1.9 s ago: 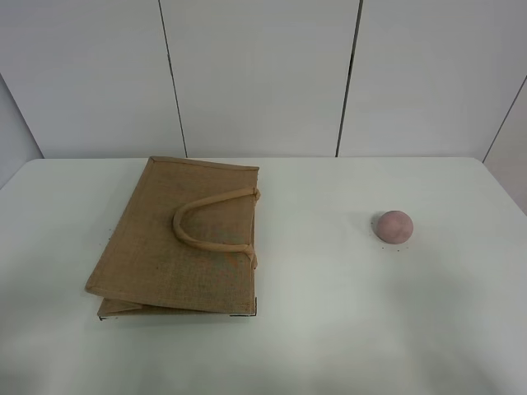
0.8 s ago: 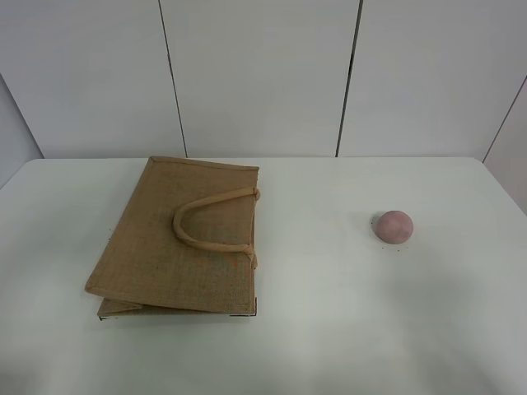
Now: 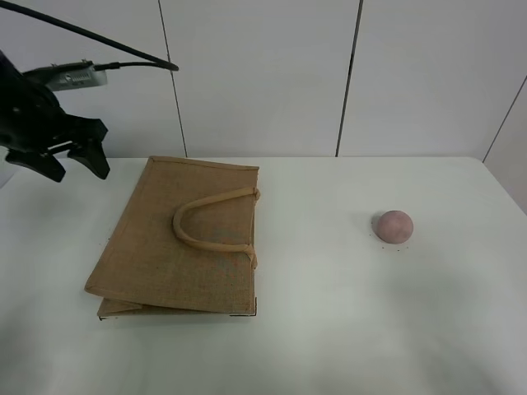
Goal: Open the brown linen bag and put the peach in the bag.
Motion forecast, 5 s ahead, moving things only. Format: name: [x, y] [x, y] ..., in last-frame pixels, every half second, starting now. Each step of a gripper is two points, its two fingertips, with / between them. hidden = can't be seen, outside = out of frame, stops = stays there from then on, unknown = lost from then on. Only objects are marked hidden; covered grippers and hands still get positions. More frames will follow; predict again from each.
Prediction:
brown linen bag: [183, 238] [183, 238] [183, 238] [183, 239] [183, 240] [184, 239] [185, 227] [178, 197] [194, 196] [200, 196] [200, 196]
left gripper: [60, 181]/[105, 179] [136, 194]/[176, 194] [163, 216]/[199, 216] [165, 226]/[198, 227] [173, 233]/[190, 233] [173, 224]/[182, 227] [159, 117]/[167, 118] [130, 46]/[139, 48] [137, 40]/[147, 42] stops
right gripper: outside outside outside outside outside outside outside outside outside [465, 214]/[525, 209] [411, 198]/[469, 191]

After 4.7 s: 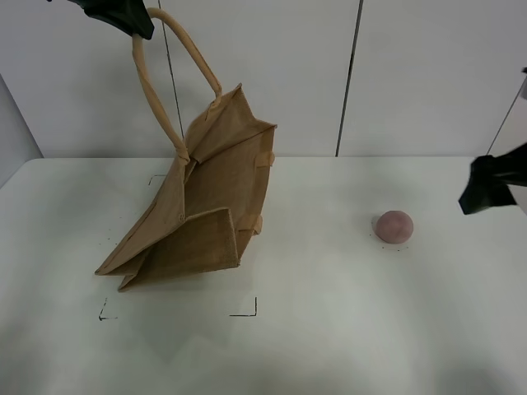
pink peach: [394, 227] [394, 227] [394, 227] [397, 219] [383, 174] [314, 132] [237, 165] [211, 177] [207, 184] hidden [200, 202]
right gripper: [465, 214]/[525, 209] [395, 203]/[449, 198] [376, 219]/[418, 218] [383, 222]/[409, 218] [377, 175]/[386, 167] [306, 133]/[315, 125] [229, 165]/[232, 158] [201, 184]/[199, 176] [203, 197]/[193, 188] [210, 194]/[198, 177] [260, 178]/[280, 156]

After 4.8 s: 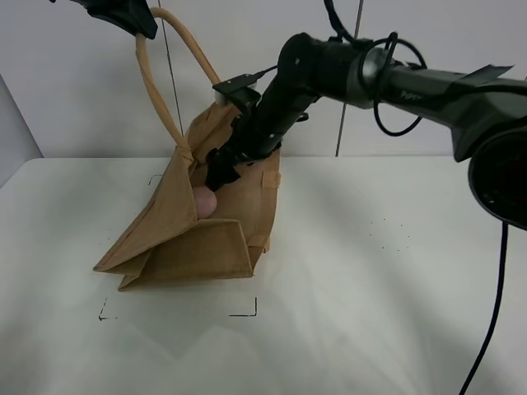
brown linen bag: [204, 200] [204, 200] [204, 200] [204, 200] [204, 200] [204, 200] [204, 200] [204, 200] [207, 212] [209, 225] [208, 227]
left gripper: [142, 37]/[152, 39] [142, 37]/[152, 39] [142, 37]/[152, 39] [142, 37]/[152, 39] [142, 37]/[152, 39] [142, 37]/[152, 39] [142, 37]/[152, 39] [142, 37]/[152, 39] [155, 100]/[165, 102] [168, 164]/[180, 166] [170, 172]/[195, 172]
right gripper: [212, 190]/[207, 162] [312, 166]/[357, 151] [394, 157]/[445, 151] [447, 192]/[511, 188] outside outside outside outside outside outside outside

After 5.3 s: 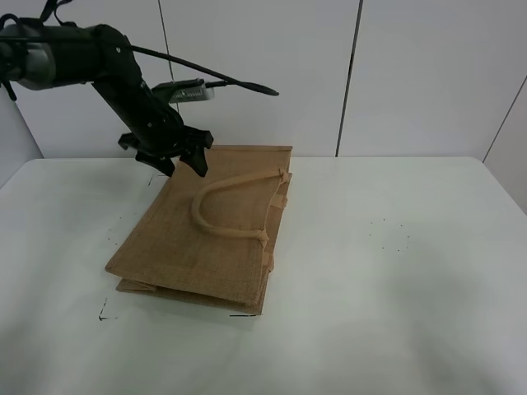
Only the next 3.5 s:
left gripper: [170, 176]/[203, 176] [100, 171]/[138, 174] [91, 180]/[132, 181] [9, 254]/[63, 258] outside outside outside outside

